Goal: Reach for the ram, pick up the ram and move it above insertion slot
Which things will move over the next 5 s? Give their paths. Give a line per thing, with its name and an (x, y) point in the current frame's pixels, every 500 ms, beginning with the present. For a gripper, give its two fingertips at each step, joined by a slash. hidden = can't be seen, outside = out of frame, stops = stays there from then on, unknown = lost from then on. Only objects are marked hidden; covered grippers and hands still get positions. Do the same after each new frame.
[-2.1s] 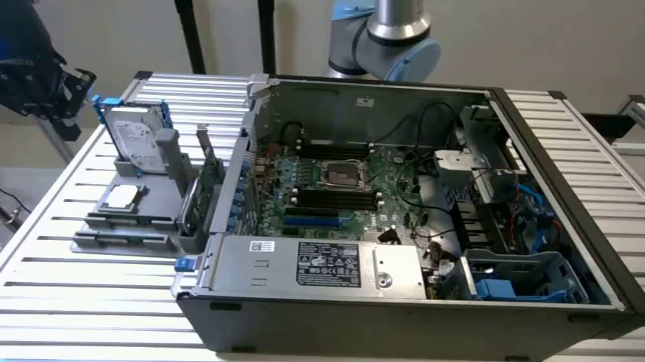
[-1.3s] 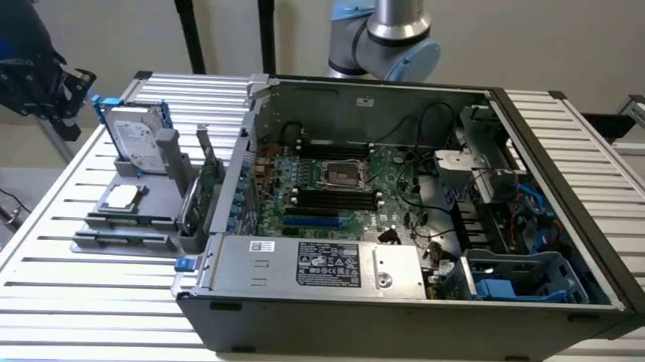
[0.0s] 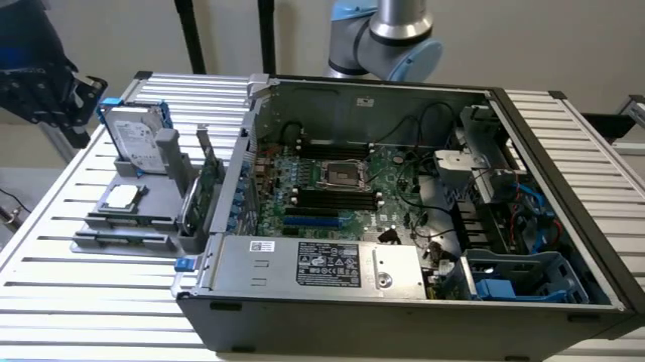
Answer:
gripper: (82, 144)/(82, 144) (89, 150)/(88, 150) (95, 157)/(95, 157) (97, 165)/(97, 165) (97, 171)/(97, 171) stops

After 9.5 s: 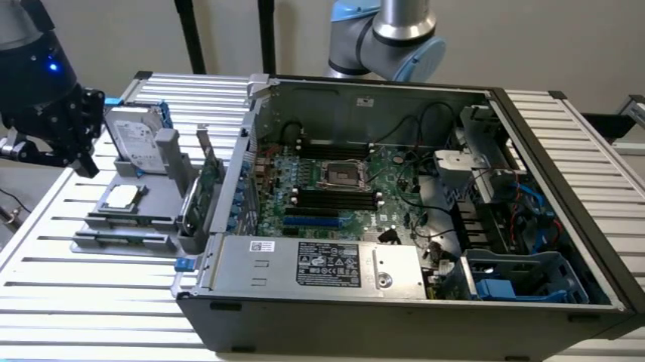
gripper: (90, 175)/(90, 176) (90, 176)/(90, 176) (91, 176)/(90, 176) (94, 172)/(87, 180) (97, 173)/(87, 185) (100, 178)/(91, 189) (103, 182)/(94, 194) (105, 187)/(97, 199) (108, 191)/(100, 203) (110, 196)/(102, 207) (112, 201)/(105, 212)

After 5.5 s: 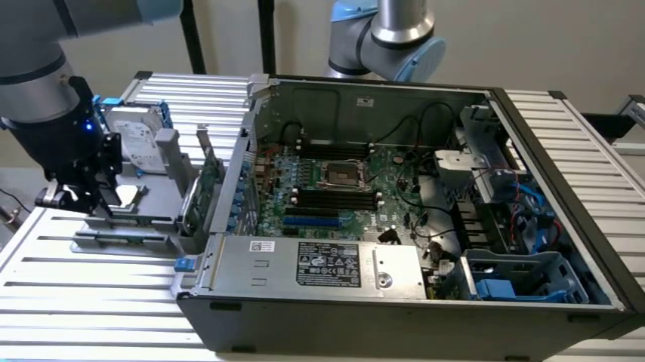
gripper: (114, 206)/(106, 218) (116, 212)/(108, 223) (118, 216)/(110, 228) (120, 221)/(112, 233) (122, 225)/(114, 237) (124, 229)/(117, 240) (126, 232)/(119, 244) (127, 234)/(121, 246) stops

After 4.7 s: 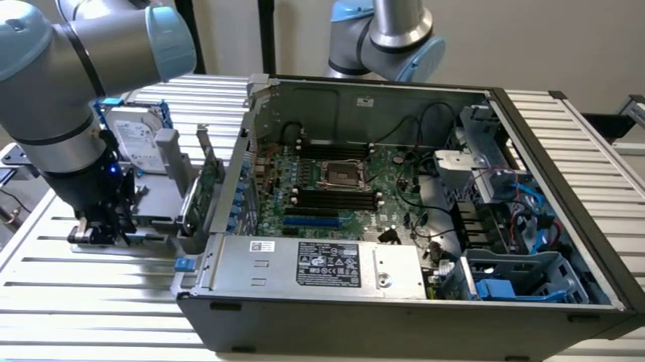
green RAM stick: (123, 239) (123, 239) (123, 239) (123, 239) (123, 239) (123, 239) (120, 235) (117, 231) (114, 226) (111, 221) (107, 213)
gripper: (129, 235)/(123, 247) (130, 235)/(124, 247) (129, 239)/(127, 243) (128, 240)/(128, 242) (128, 240)/(128, 242) (128, 240)/(127, 242) (127, 238)/(126, 240) (125, 235)/(125, 237) (122, 231)/(122, 232) (117, 222)/(116, 224) (113, 213)/(112, 215)

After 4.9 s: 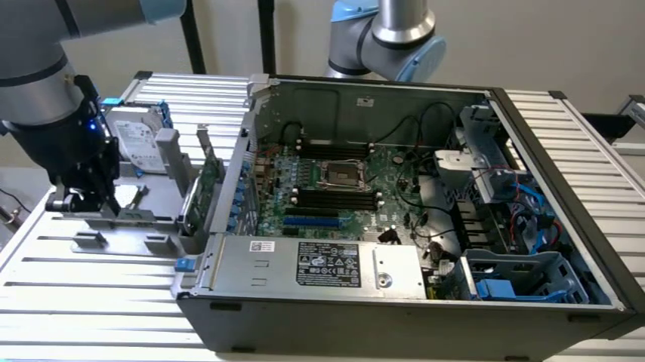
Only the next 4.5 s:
green RAM stick: (108, 215) (106, 207) (104, 198) (102, 190) (102, 182) (104, 174) (112, 166) (124, 160) (141, 156) (158, 150)
gripper: (113, 215)/(112, 217) (112, 207)/(111, 209) (112, 199)/(111, 201) (112, 191)/(111, 193) (112, 183)/(111, 185) (115, 174)/(115, 176) (122, 166)/(121, 168) (136, 160)/(135, 161) (154, 155)/(153, 157) (172, 150)/(171, 151)

